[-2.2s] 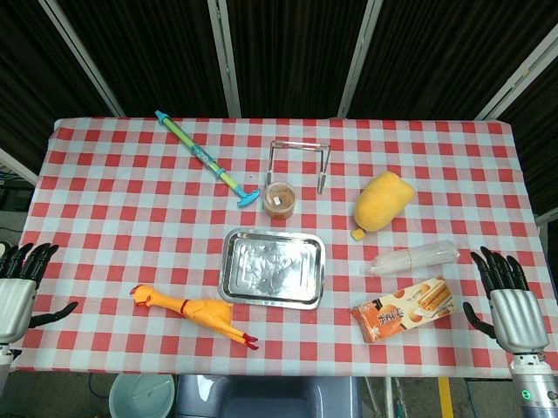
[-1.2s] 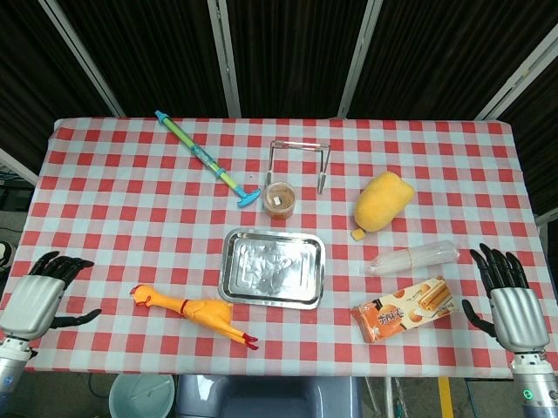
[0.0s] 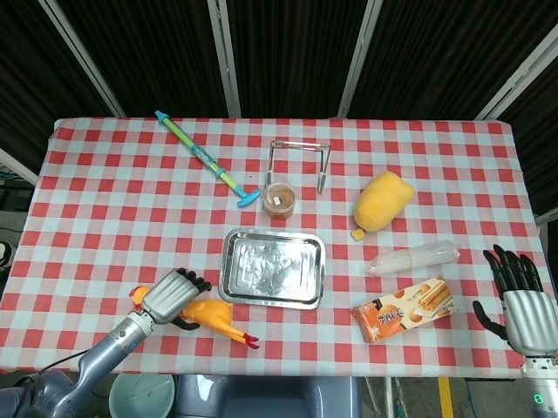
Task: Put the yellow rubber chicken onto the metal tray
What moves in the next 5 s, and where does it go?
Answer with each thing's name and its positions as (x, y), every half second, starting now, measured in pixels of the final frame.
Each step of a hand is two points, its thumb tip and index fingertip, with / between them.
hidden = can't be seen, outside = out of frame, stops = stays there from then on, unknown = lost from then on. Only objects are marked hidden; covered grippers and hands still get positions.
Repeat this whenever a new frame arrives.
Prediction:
yellow rubber chicken: (198, 313) (199, 311) (203, 313) (204, 312) (210, 279) (237, 256) (265, 253) (293, 255) (309, 258) (311, 256) (314, 255)
left robot hand: (199, 326)/(210, 287) (197, 323)/(205, 291) (202, 323)/(206, 296) (206, 322)/(210, 297) (212, 288)/(217, 261) (239, 265)/(247, 236) (267, 262)/(278, 233) (293, 266)/(305, 236) (310, 269)/(324, 241) (314, 269)/(327, 240) (317, 267)/(328, 239)
right robot hand: (475, 302)/(484, 251) (476, 303)/(485, 253) (475, 304)/(485, 253) (471, 303)/(480, 251) (435, 305)/(441, 245) (390, 303)/(391, 238) (366, 299)/(365, 236) (354, 296)/(354, 233) (345, 286)/(348, 225) (343, 278)/(348, 219) (342, 273)/(345, 224)

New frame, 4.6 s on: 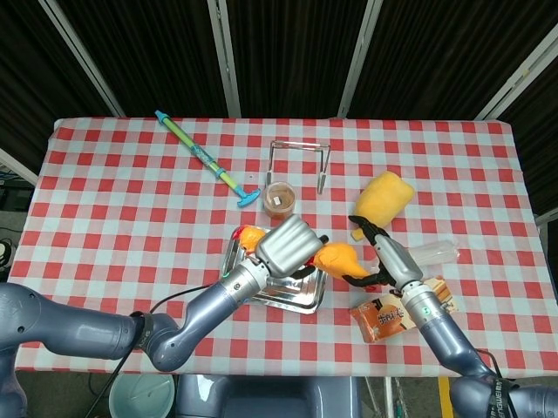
right robot hand: (343, 277)/(349, 218) (342, 273)/(344, 225) (342, 269)/(340, 233) (342, 269)/(340, 238) (342, 269)/(340, 231) (345, 275)/(341, 228) (350, 290)/(346, 230) (348, 286)/(345, 228) (347, 277)/(344, 234) (347, 270)/(344, 240) (349, 273)/(346, 231)

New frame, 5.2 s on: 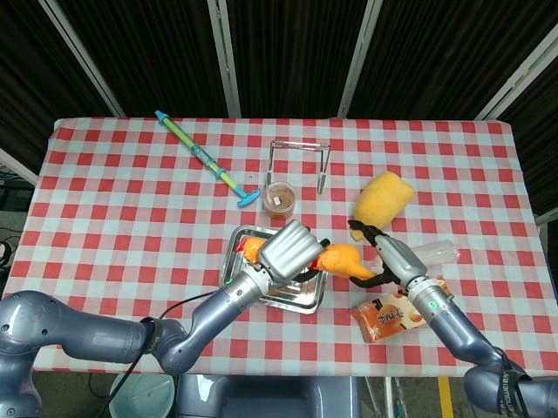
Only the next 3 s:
yellow rubber chicken: (315, 258) (296, 259) (276, 265) (267, 261) (268, 267) stops
left robot hand: (317, 271)/(329, 243) (296, 271)/(306, 243) (276, 274)/(278, 246) (267, 269)/(268, 244) (259, 276)/(263, 241) (215, 264)/(215, 214) (131, 270)/(115, 218)
right robot hand: (350, 279)/(348, 222) (377, 281)/(378, 217) (419, 264)/(438, 199) (424, 261)/(446, 197) (426, 262)/(450, 197) (438, 266)/(461, 203) (458, 278)/(473, 219)

